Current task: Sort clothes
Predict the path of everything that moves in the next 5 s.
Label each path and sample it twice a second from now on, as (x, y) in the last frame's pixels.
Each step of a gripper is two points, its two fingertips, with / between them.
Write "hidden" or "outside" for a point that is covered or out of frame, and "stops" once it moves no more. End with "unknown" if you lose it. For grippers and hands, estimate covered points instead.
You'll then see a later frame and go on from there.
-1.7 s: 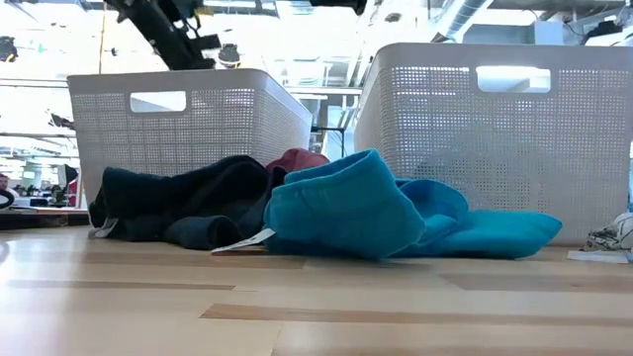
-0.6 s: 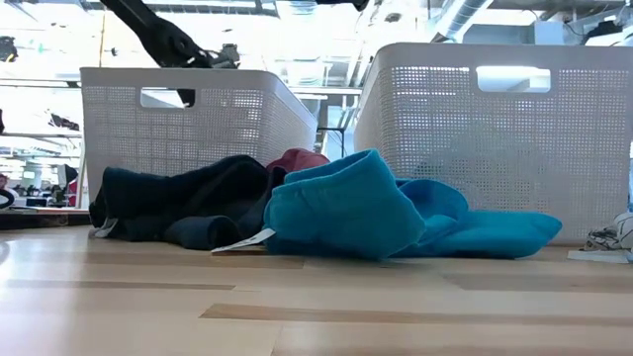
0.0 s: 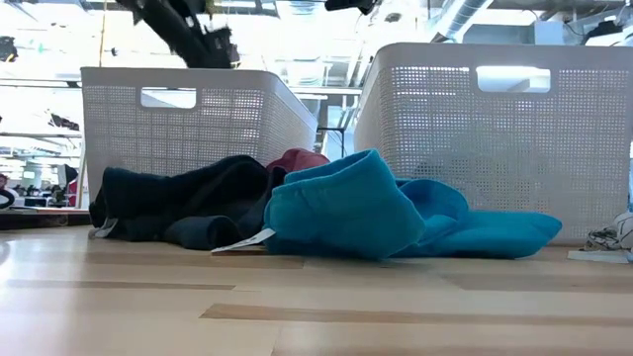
left gripper: (220, 111)/(241, 105) outside outside outside outside (255, 61)/(267, 62) (280, 127)/(298, 118) (310, 208)/(336, 187) (328, 233)/(349, 208) (352, 226)/(370, 193) (360, 236)/(371, 204)
right gripper: (326, 8)/(330, 4) (356, 18)/(356, 5) (374, 24)/(372, 5) outside outside outside outside outside (590, 105)/(599, 109) (579, 105)/(589, 110) (569, 105)/(580, 110)

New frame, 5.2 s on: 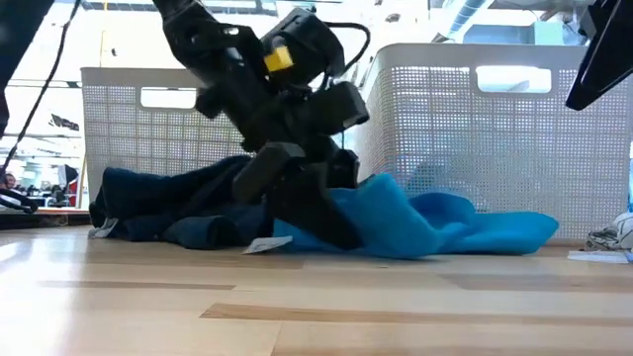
teal garment: (409, 221) (441, 226) (390, 173) (359, 81) (334, 8) hidden hidden hidden (295, 5) (333, 5) (388, 33)
left gripper: (357, 247)/(364, 220) (362, 237)/(370, 225) (302, 144)/(315, 136) outside outside outside outside outside outside outside (186, 62)/(191, 58)
right gripper: (567, 105)/(578, 110) (551, 102)/(562, 107) (534, 84)/(543, 89) outside outside outside outside outside outside outside outside

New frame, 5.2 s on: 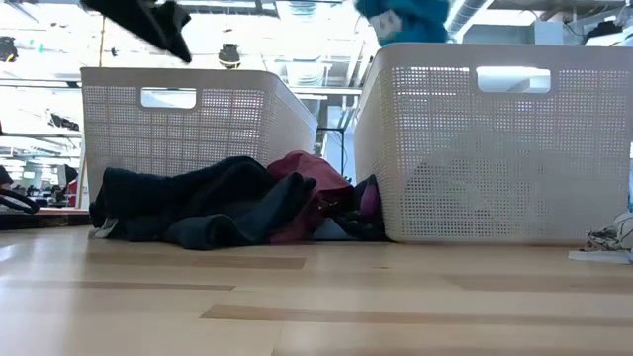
teal garment: (409, 44) (443, 107) (454, 142) (462, 156) stops
dark navy garment: (201, 204) (201, 204) (201, 204) (201, 204) (201, 204) (203, 205) (206, 196) (210, 181) (220, 159) (210, 139) (208, 95)
left gripper: (186, 62)/(191, 58) (195, 95)/(200, 90) (179, 78)/(185, 73) (100, 72)/(128, 75) (49, 130)/(96, 132) (93, 204)/(121, 182) (106, 191)/(129, 167) (113, 129)/(129, 113) (120, 54)/(130, 44) outside outside
right gripper: outside (430, 57)/(439, 59) (427, 102)/(436, 104) (429, 122)/(438, 124) (427, 125)/(442, 127) (422, 120)/(446, 122) (420, 102)/(446, 104) (418, 77)/(444, 80) (403, 39)/(442, 40) outside (341, 13)/(349, 11)

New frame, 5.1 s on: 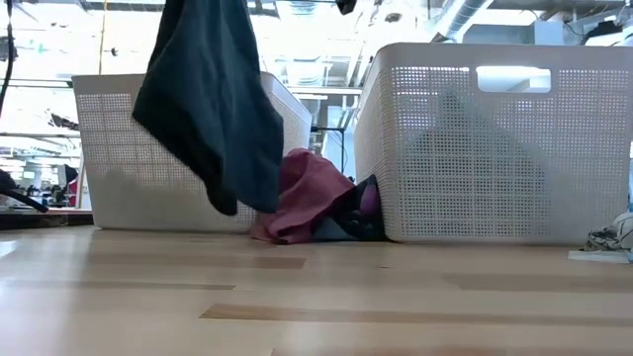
dark navy garment: (209, 84) (171, 57) (134, 30) (134, 16) (148, 14) (161, 22) (156, 29) (181, 28) (256, 15) (331, 2) (364, 38)
left gripper: outside outside outside outside outside outside outside outside outside (102, 7)/(130, 6) (102, 24)/(130, 23)
right gripper: (341, 13)/(349, 11) (325, 24)/(332, 17) (308, 34)/(314, 23) (282, 29)/(292, 17) outside outside outside outside outside outside outside

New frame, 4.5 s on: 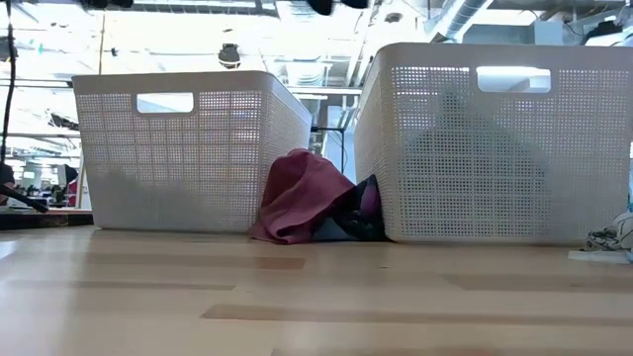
dark navy garment: (331, 2) (364, 38) (397, 75) (425, 105) (443, 121) (450, 125) (460, 134) (468, 146) (471, 154) stops
left gripper: (102, 7)/(130, 6) (102, 24)/(130, 23) (103, 41)/(131, 39) (103, 51)/(132, 49) (104, 50)/(133, 49) (110, 46)/(136, 46) (111, 47)/(136, 47) (111, 47)/(136, 47) (111, 46)/(136, 46) (126, 54)/(147, 53) (154, 53)/(175, 52)
right gripper: outside outside outside (417, 78)/(426, 80) (419, 97)/(432, 100) (420, 114)/(445, 118) (421, 135)/(446, 138) (419, 112)/(447, 115) (391, 55)/(425, 61) outside outside

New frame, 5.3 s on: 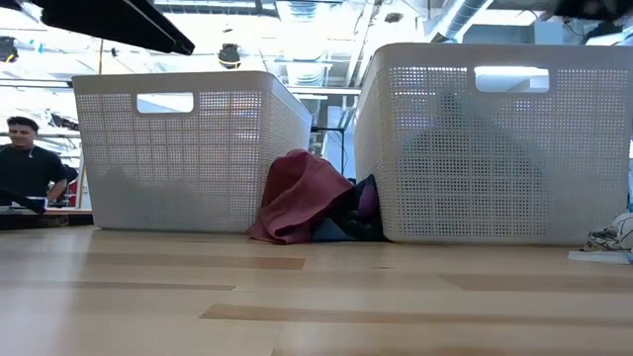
white garment with black leaf pattern: (613, 238) (613, 238) (604, 235) (593, 231) (582, 226) (520, 182) (459, 137) (406, 83) (358, 42) (314, 25) (271, 35)
left gripper: (171, 51)/(192, 51) (208, 59)/(216, 55) (214, 68)/(219, 63) (212, 77)/(217, 72) (211, 87)/(216, 81) outside outside outside outside outside outside

